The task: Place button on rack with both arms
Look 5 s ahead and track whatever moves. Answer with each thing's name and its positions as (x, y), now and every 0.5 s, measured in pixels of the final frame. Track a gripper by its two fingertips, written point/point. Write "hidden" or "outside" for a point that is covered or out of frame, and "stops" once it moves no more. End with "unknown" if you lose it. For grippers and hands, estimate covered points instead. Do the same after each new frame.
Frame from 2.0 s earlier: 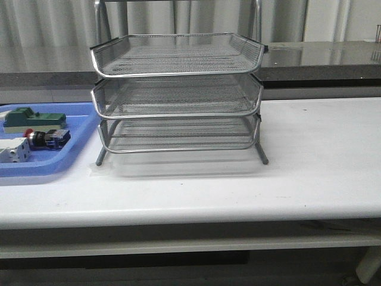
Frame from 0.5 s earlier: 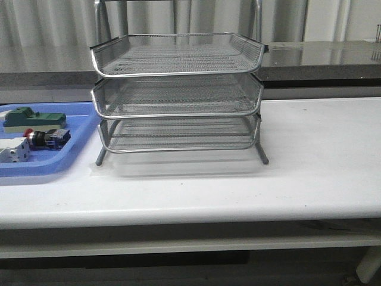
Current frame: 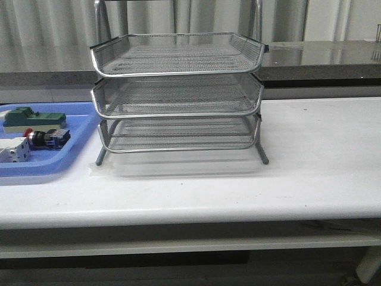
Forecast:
silver wire mesh tray: (177, 94) (177, 94) (177, 94) (177, 94) (177, 94) (177, 94) (177, 94) (177, 96) (177, 102) (176, 115) (174, 120)
robot's right gripper: outside outside (375, 66)/outside (294, 77)/(312, 98) (254, 93)/(267, 112) (241, 99)/(253, 116) (238, 109)/(248, 124) (237, 109)/(240, 115) (242, 125)/(246, 132) (260, 143)/(265, 150) (265, 153)/(283, 176)

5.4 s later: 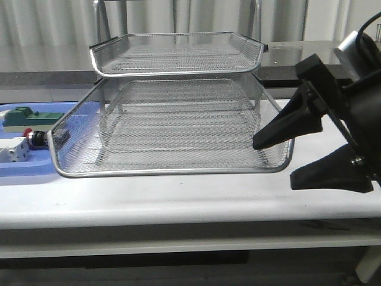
robot's right gripper: (258, 148)/(287, 183) (300, 112)/(336, 140) outside outside outside outside stops

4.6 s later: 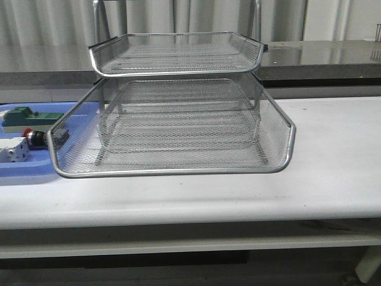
red push button switch: (47, 139) (47, 139) (47, 139) (47, 139) (47, 139) (47, 139) (47, 139) (46, 139) (45, 125) (36, 85) (28, 49)
robot's left gripper: outside outside outside outside/(1, 86) (30, 103)/(39, 121) (41, 115)/(49, 132) (46, 134)/(54, 152) (50, 137)/(57, 152) (53, 132)/(58, 140) (40, 84)/(46, 91) (24, 39)/(32, 45)

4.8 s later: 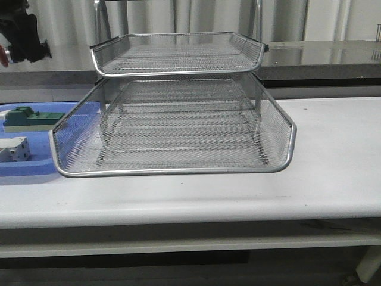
red push button switch: (24, 52) (33, 43) (76, 42) (144, 73) (167, 110) (171, 119) stops
robot's left gripper: (31, 51)/(38, 57) (19, 28)/(27, 31) (90, 44)/(96, 48) (163, 83)/(169, 89) (174, 108)/(181, 117) (174, 107)/(183, 119) (180, 96)/(190, 105) (161, 21)/(176, 24) outside outside outside

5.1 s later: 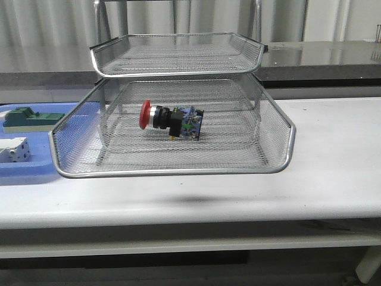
red push button switch: (171, 120) (171, 120) (171, 120) (171, 120) (171, 120) (171, 120) (171, 120) (171, 120) (171, 120) (171, 120) (176, 111)
robot's right gripper: outside outside outside outside outside outside (291, 100)/(291, 100) (208, 183)/(208, 183) (171, 234)/(171, 234) (162, 210)/(162, 210) (161, 209)/(161, 209)

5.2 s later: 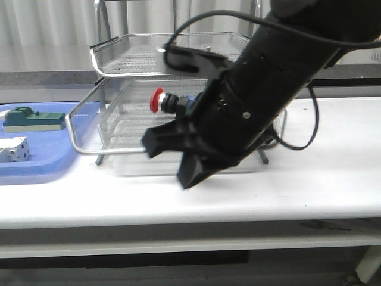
red push button switch: (179, 105) (178, 91) (177, 86) stops
silver wire mesh tray: (177, 113) (176, 99) (177, 93) stops
robot's right gripper: (184, 181)/(184, 181) (214, 140)/(214, 140) (220, 124)/(220, 124) (221, 112)/(221, 112) (261, 55)/(261, 55) outside outside outside outside outside outside

